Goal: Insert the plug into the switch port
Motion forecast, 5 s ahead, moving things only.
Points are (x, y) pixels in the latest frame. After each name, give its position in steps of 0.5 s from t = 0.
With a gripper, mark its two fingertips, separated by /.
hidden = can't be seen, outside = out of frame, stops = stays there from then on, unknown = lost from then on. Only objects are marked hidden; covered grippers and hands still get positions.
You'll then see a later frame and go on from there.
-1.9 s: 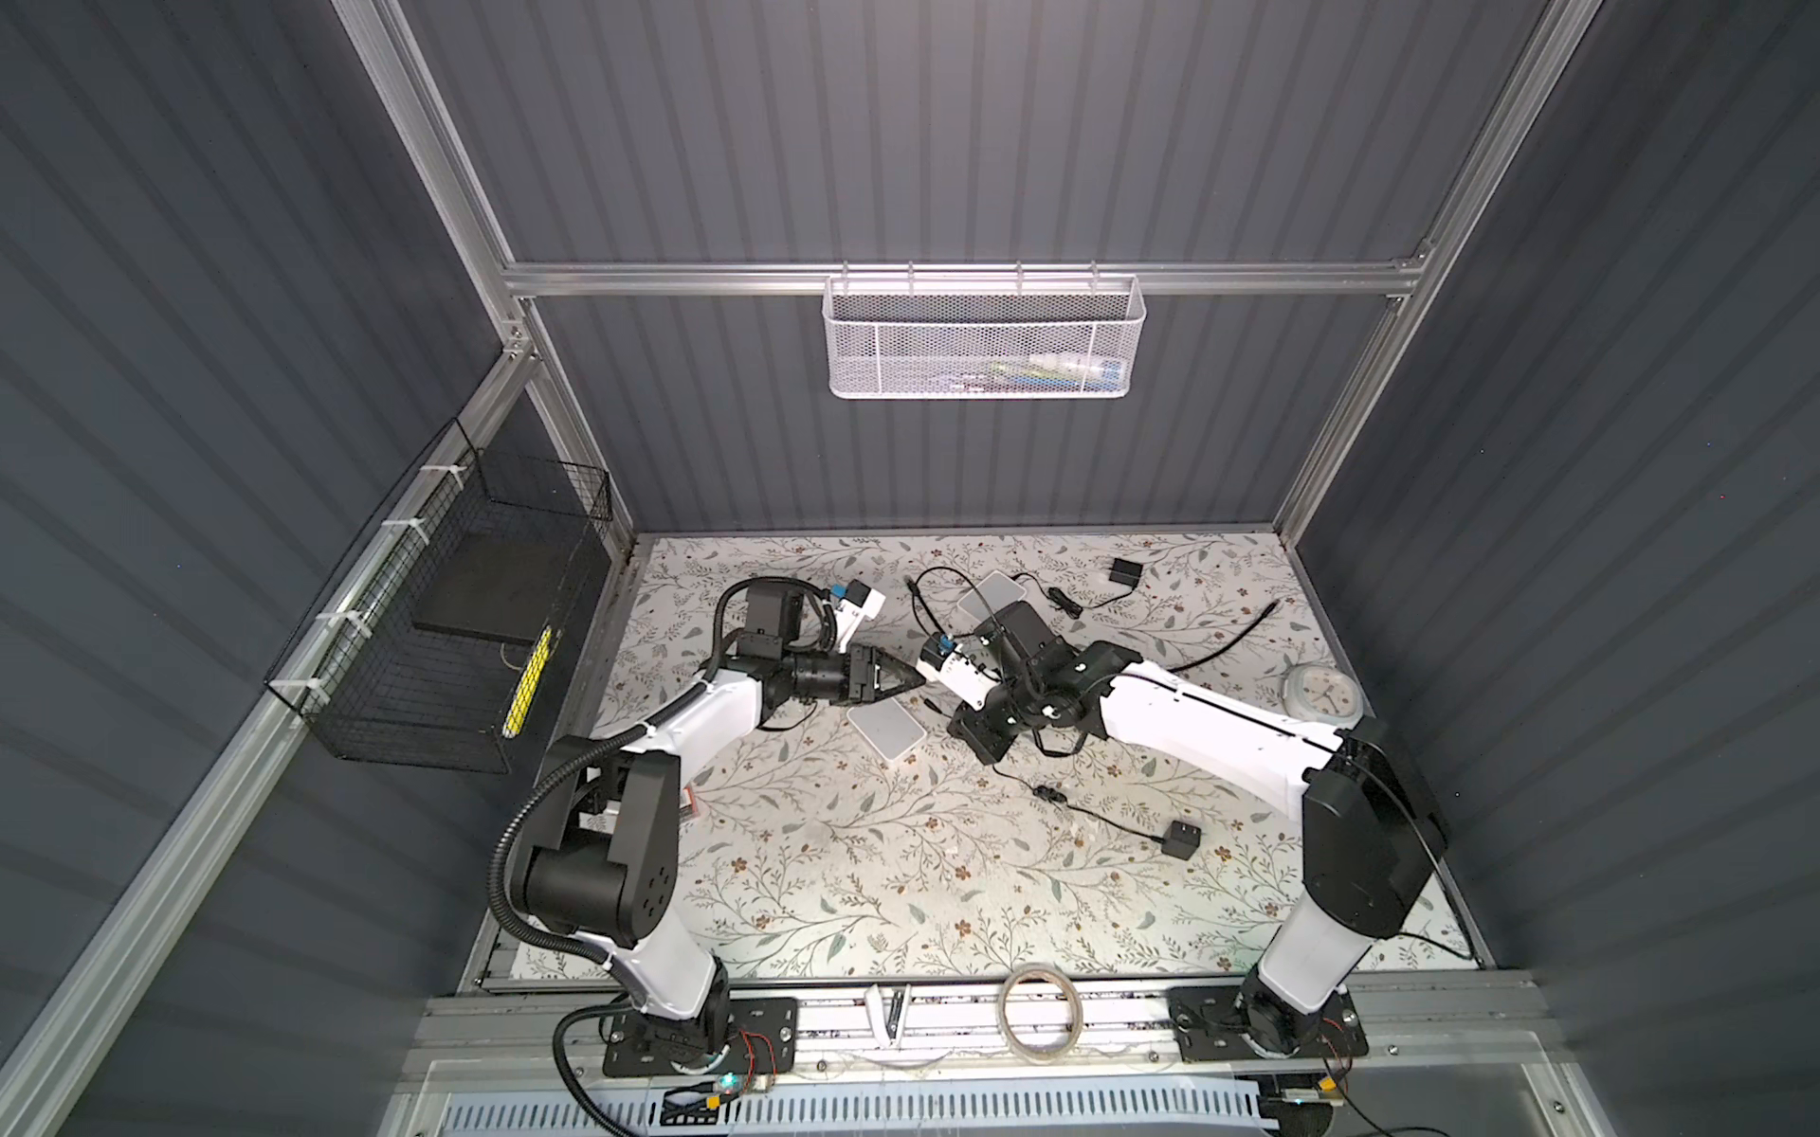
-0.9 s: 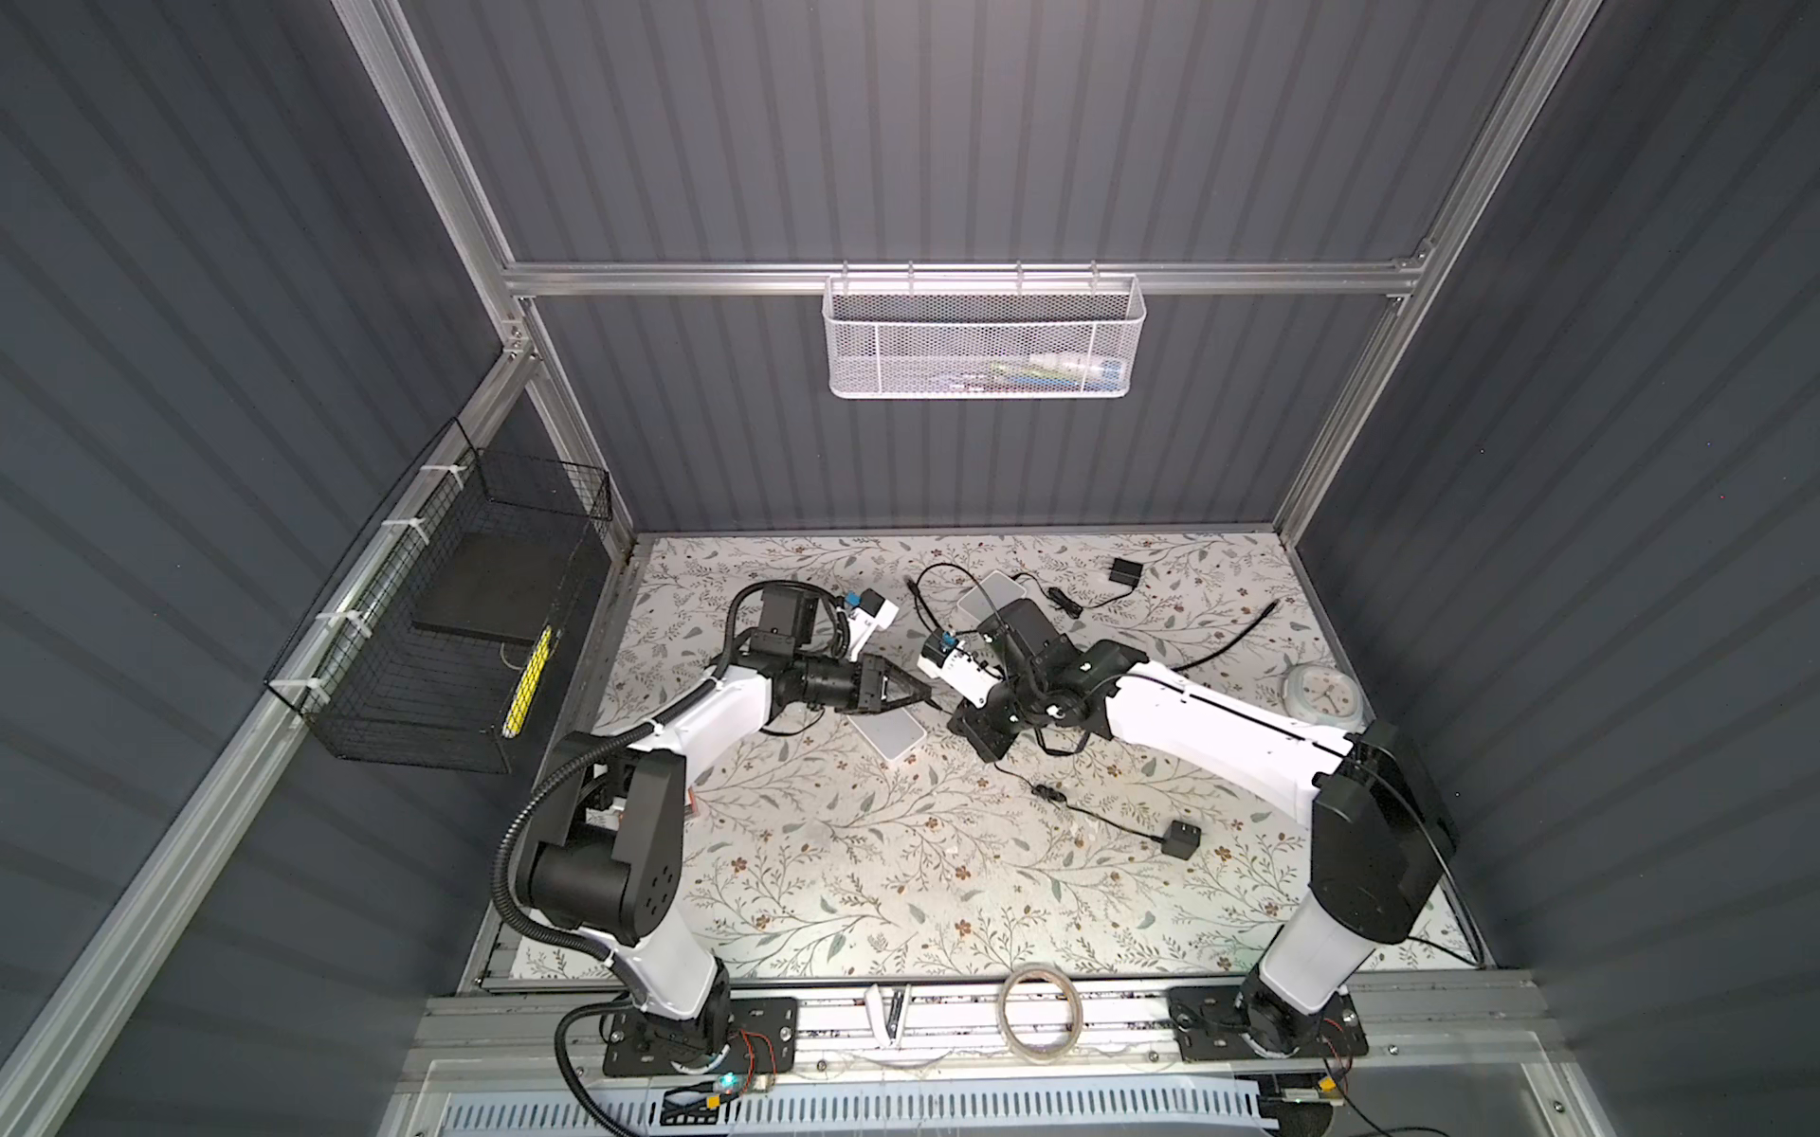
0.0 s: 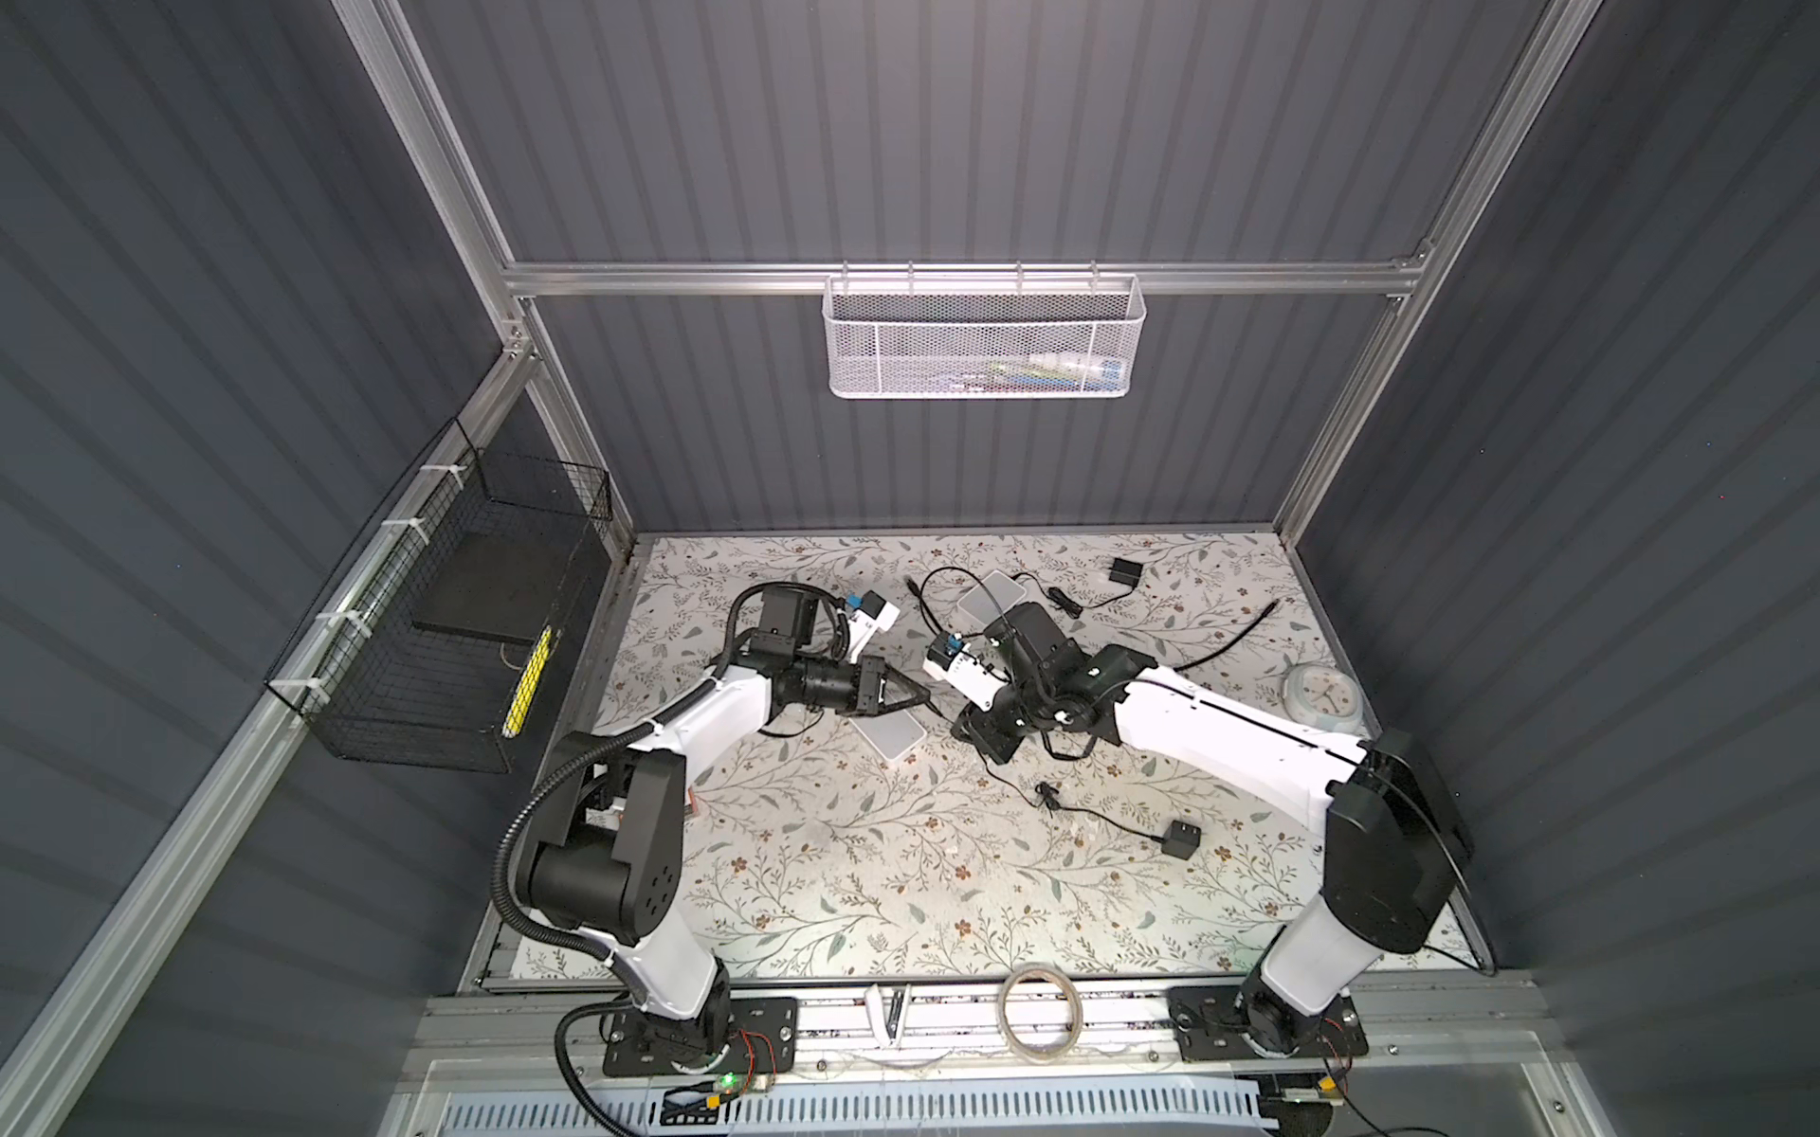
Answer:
robot's left gripper: (927, 697)/(928, 697) (929, 698)/(930, 698) (929, 700)/(930, 699) (930, 700)/(930, 700) (930, 701)/(930, 701) (853, 678)/(867, 674) (848, 682)/(861, 677) (854, 680)/(866, 675) (861, 683)/(871, 679) stops
robot's right gripper: (954, 734)/(962, 723) (944, 730)/(951, 719) (936, 718)/(943, 708) (931, 717)/(938, 706) (933, 717)/(935, 715) (945, 742)/(947, 740) (933, 769)/(935, 767) stops

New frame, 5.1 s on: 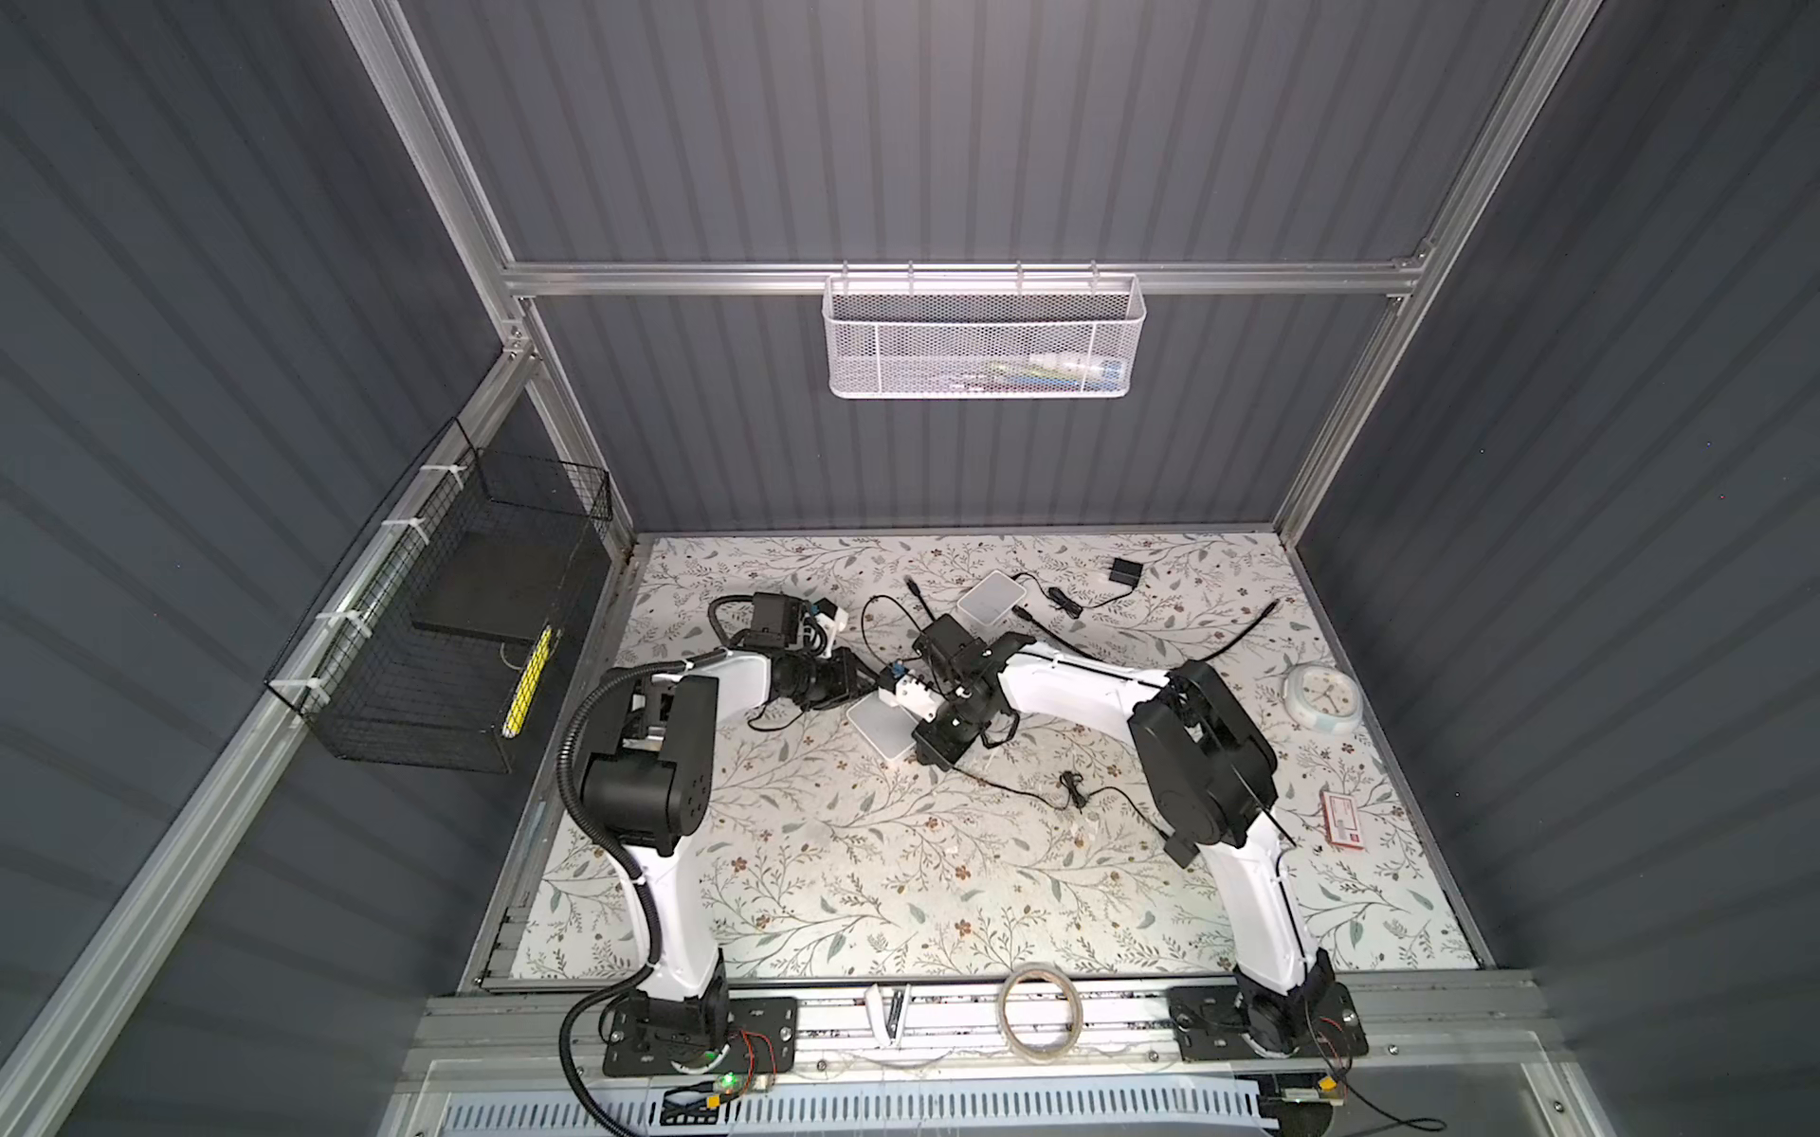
small white network switch: (884, 728) (884, 728) (884, 728) (884, 728) (886, 728) (887, 728) (889, 726) (891, 724) (892, 714) (892, 697) (896, 688)
robot's left gripper: (873, 687)/(883, 683) (872, 690)/(883, 686) (868, 698)/(878, 694) (870, 693)/(875, 692) (876, 691)/(880, 690) (878, 692)/(881, 691) (882, 690)/(885, 689) (883, 690)/(885, 689) (910, 704)/(911, 704) (901, 715)/(903, 715) (853, 708)/(862, 704)
robot's right gripper: (921, 761)/(923, 759) (921, 760)/(922, 758) (920, 760)/(922, 758) (920, 759)/(922, 758) (921, 759)/(924, 758) (921, 759)/(923, 758) (921, 758)/(924, 757) (924, 756)/(925, 754) (906, 725)/(908, 724) (909, 725)/(911, 724) (927, 721)/(929, 719)

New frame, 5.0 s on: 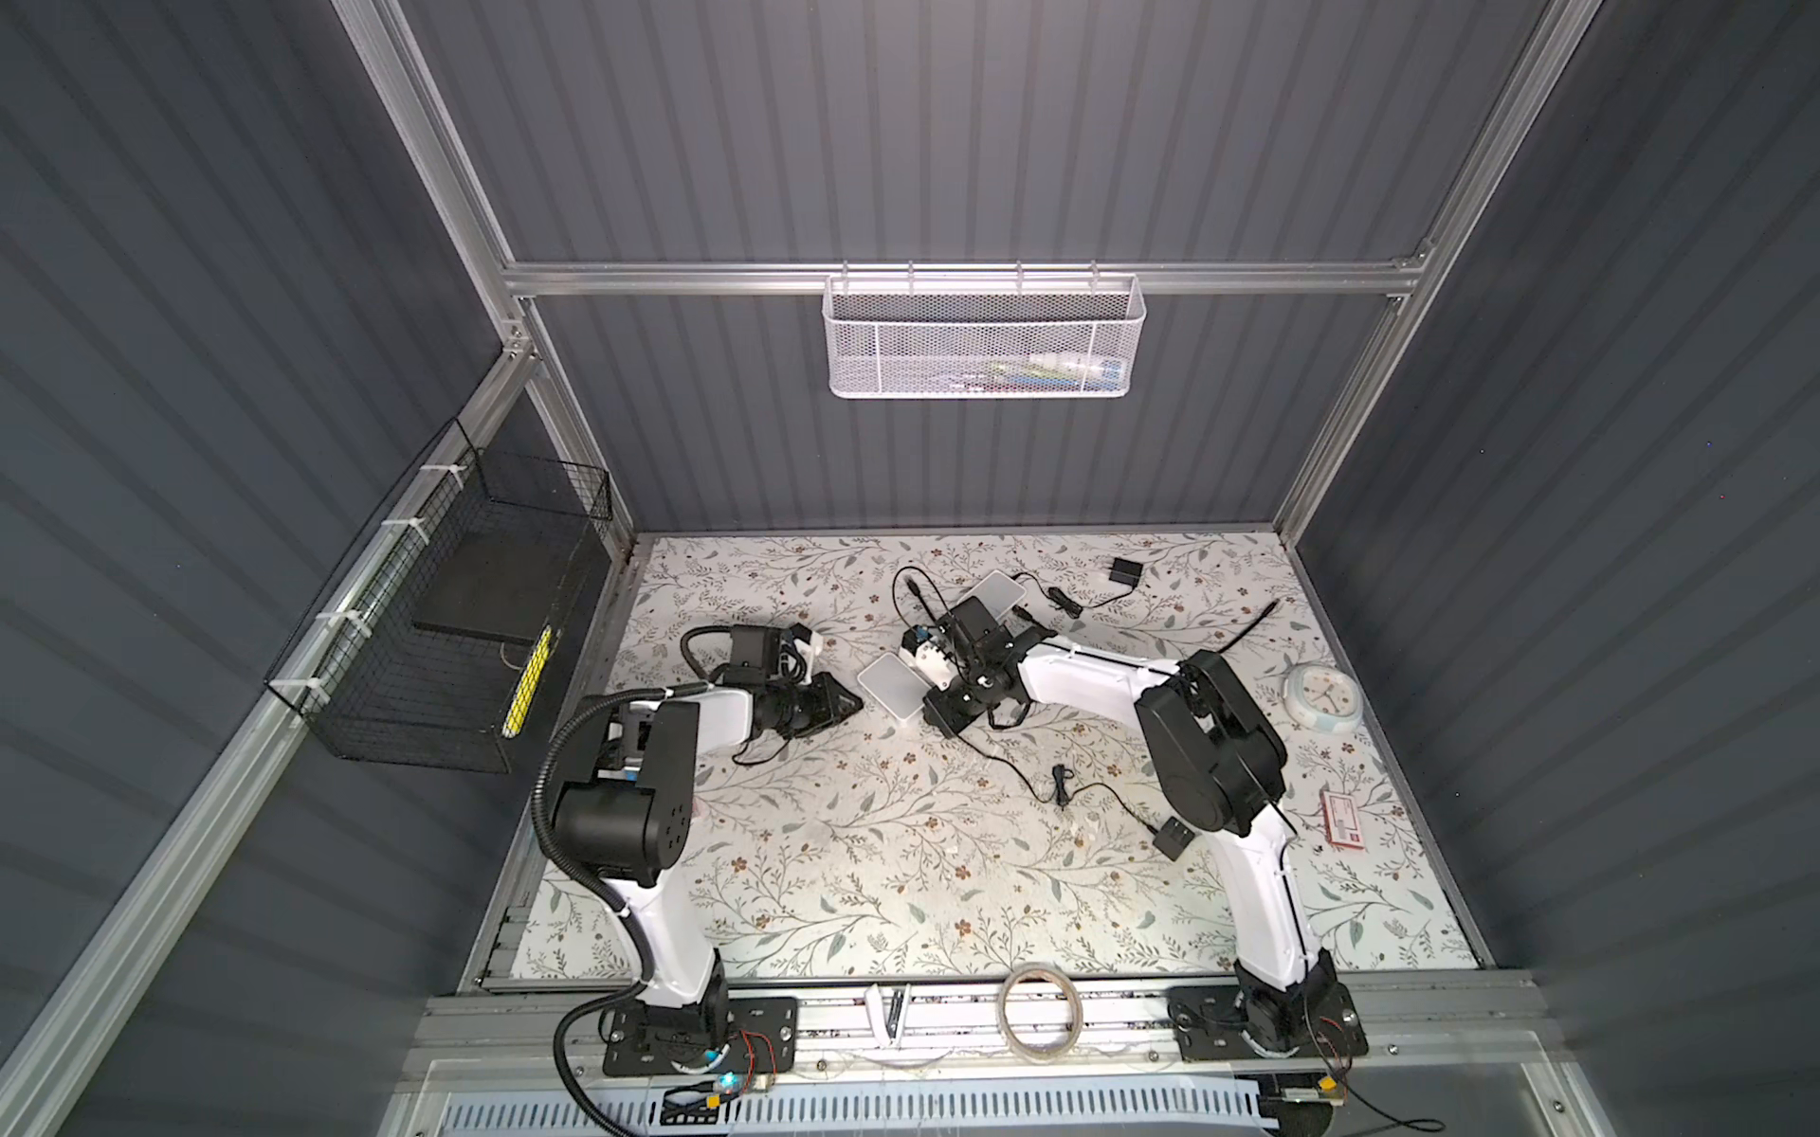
small white network switch: (896, 688) (901, 696) (901, 696) (903, 697) (906, 698) (909, 700) (919, 702) (922, 702) stops
robot's left gripper: (853, 708)/(862, 704) (851, 658)/(860, 654) (861, 670)/(874, 666) (871, 664)/(883, 660) (878, 680)/(894, 677) (881, 679)/(892, 677) (892, 681)/(902, 681) (897, 682)/(906, 682) (906, 680)/(915, 681) (911, 680)/(919, 681) (921, 680)/(930, 682)
robot's right gripper: (927, 721)/(929, 719) (945, 746)/(963, 729) (948, 734)/(960, 723) (943, 736)/(950, 730) (945, 736)/(947, 735) (949, 735)/(949, 734) (960, 736)/(960, 736) (961, 739)/(961, 739) stops

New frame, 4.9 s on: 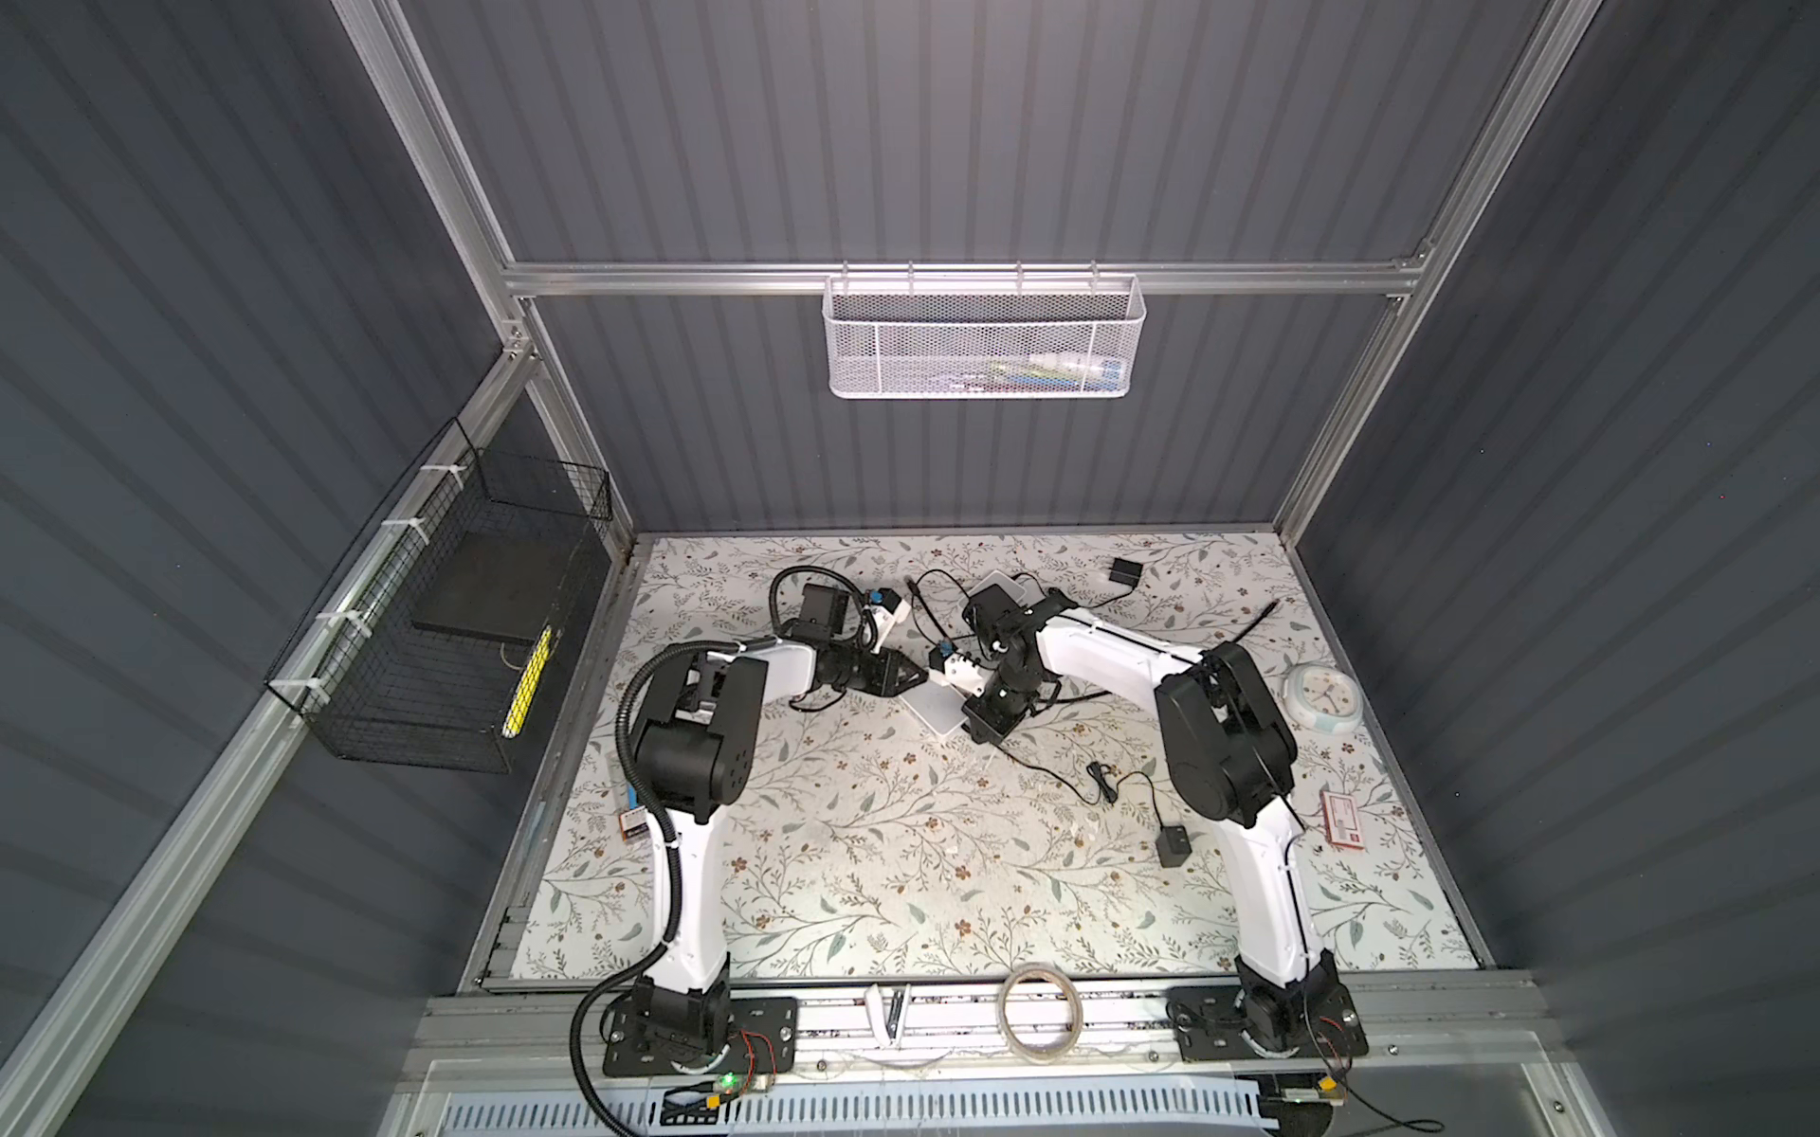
black ethernet cable: (1012, 685) (1012, 685) (1012, 685) (1012, 685) (1012, 685) (1017, 696) (1021, 708) (1027, 725) (995, 748) stops
robot's left gripper: (920, 680)/(929, 682) (922, 680)/(930, 681) (892, 696)/(904, 693) (814, 654)/(836, 649) (774, 662)/(799, 654) (774, 673)/(798, 666) (774, 681)/(798, 673) (801, 680)/(822, 672) (862, 681)/(879, 671) (882, 649)/(896, 641) (881, 643)/(896, 635)
robot's right gripper: (974, 739)/(974, 739) (975, 740)/(975, 740) (980, 711)/(992, 699) (996, 674)/(1008, 664) (994, 690)/(1006, 679) (988, 698)/(992, 695) (996, 704)/(997, 703) (1008, 721)/(1009, 720) (991, 753)/(991, 753) stops

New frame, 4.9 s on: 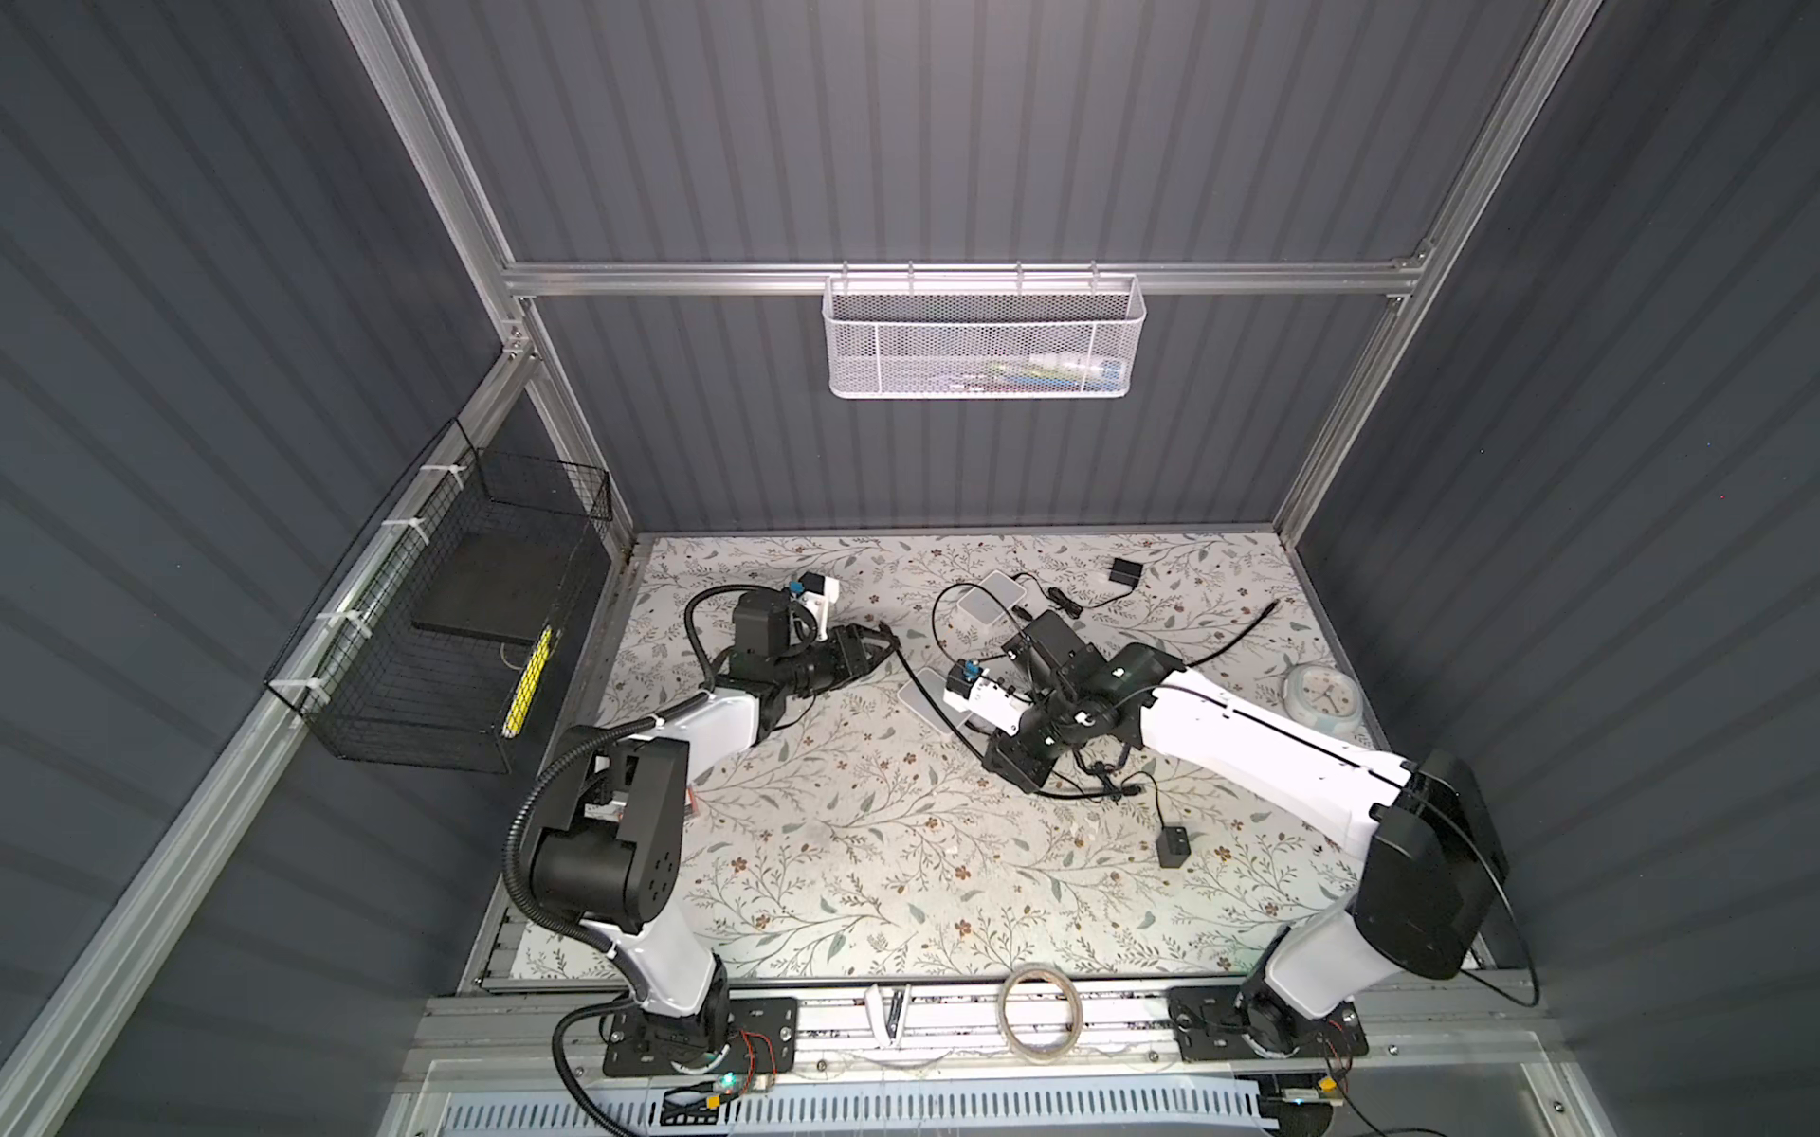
robot's left gripper: (881, 650)/(895, 641) (886, 626)/(899, 619) (892, 624)/(895, 623) (875, 622)/(879, 620) (854, 640)/(858, 636) (854, 648)/(857, 645) (852, 648)/(856, 645) (787, 636)/(803, 619) (816, 630)/(826, 618) (830, 635)/(837, 628) (834, 638)/(837, 635)
robot's right gripper: (987, 766)/(988, 766) (982, 770)/(982, 769) (985, 770)/(986, 769) (970, 736)/(981, 719) (884, 715)/(894, 698) (872, 704)/(877, 695) (877, 704)/(878, 703) (886, 716)/(887, 715) stops

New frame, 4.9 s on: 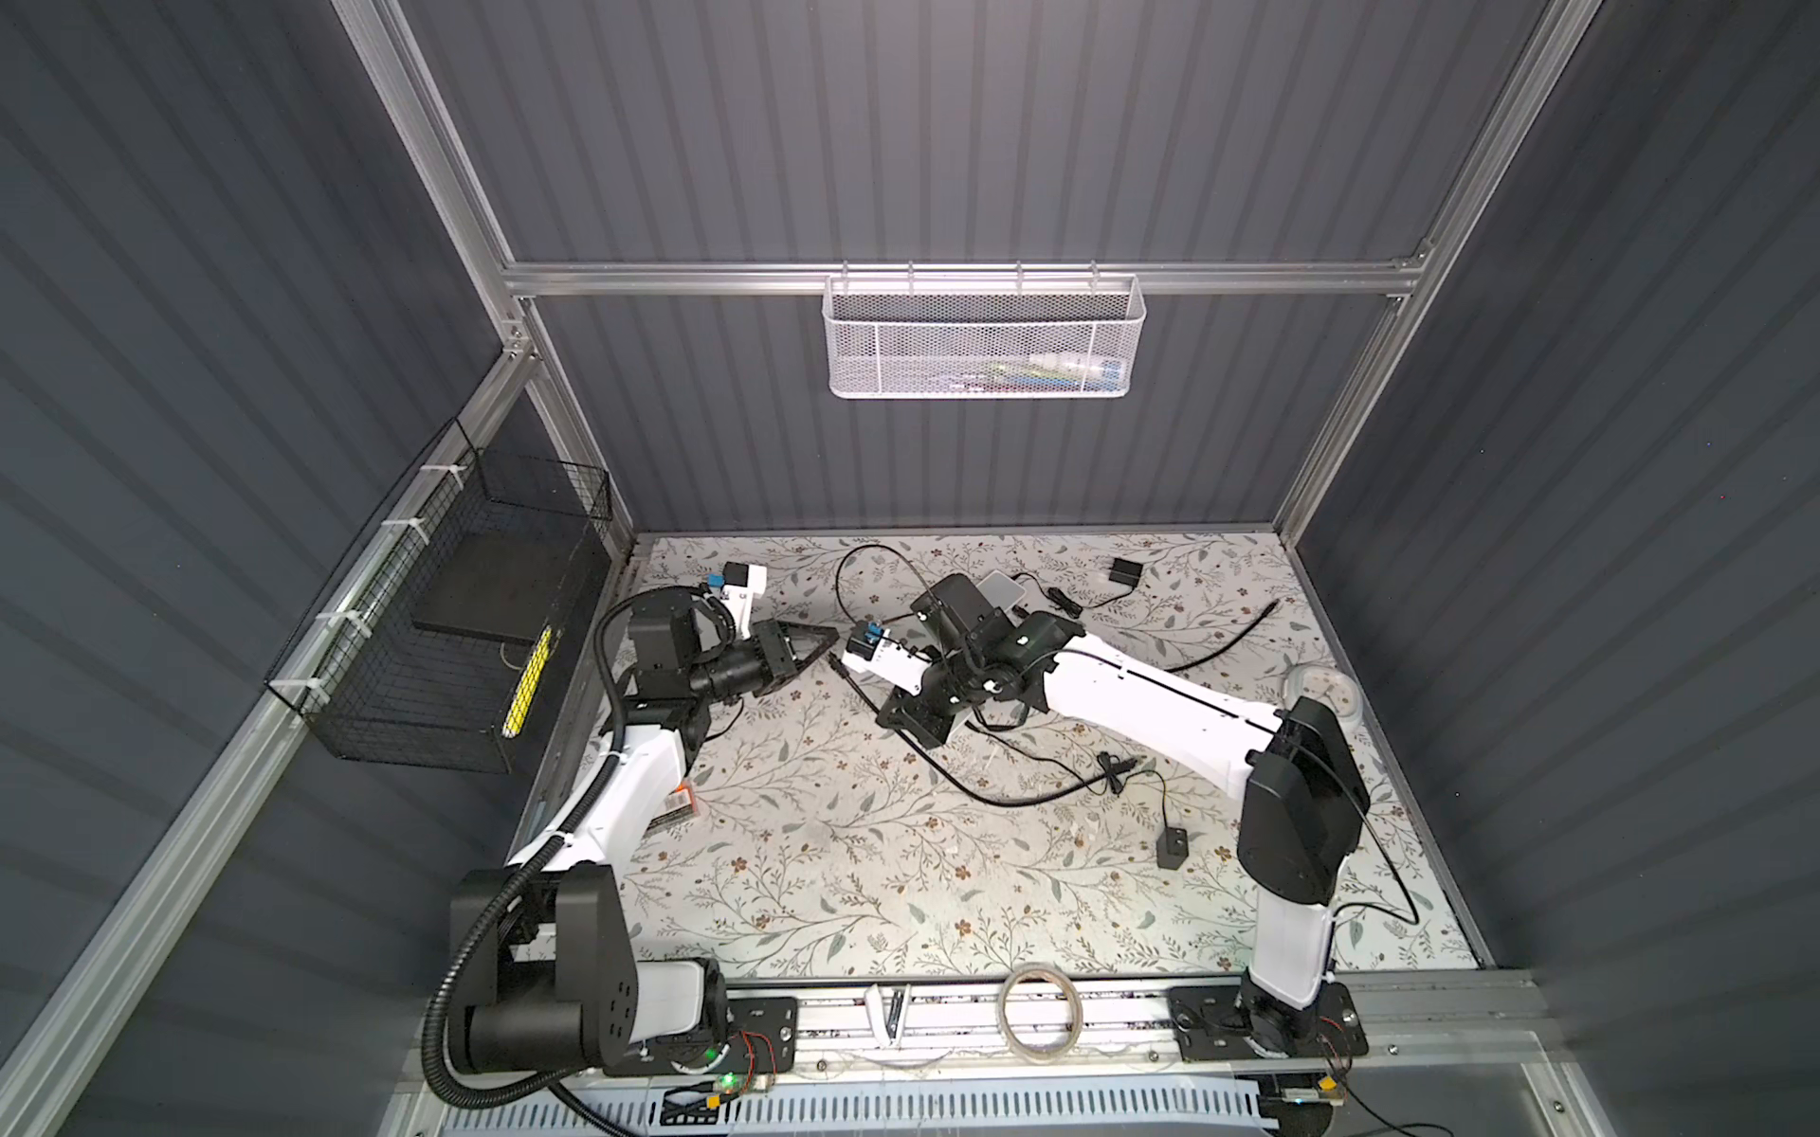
robot's right gripper: (881, 722)/(881, 721) (887, 718)/(887, 717) (887, 720)/(895, 703) (866, 702)/(876, 681) (830, 710)/(840, 684) (823, 693)/(832, 672) (824, 688)/(831, 669) (827, 681)/(831, 670) (834, 679)/(838, 672) (859, 676)/(862, 672) (855, 688)/(856, 684)

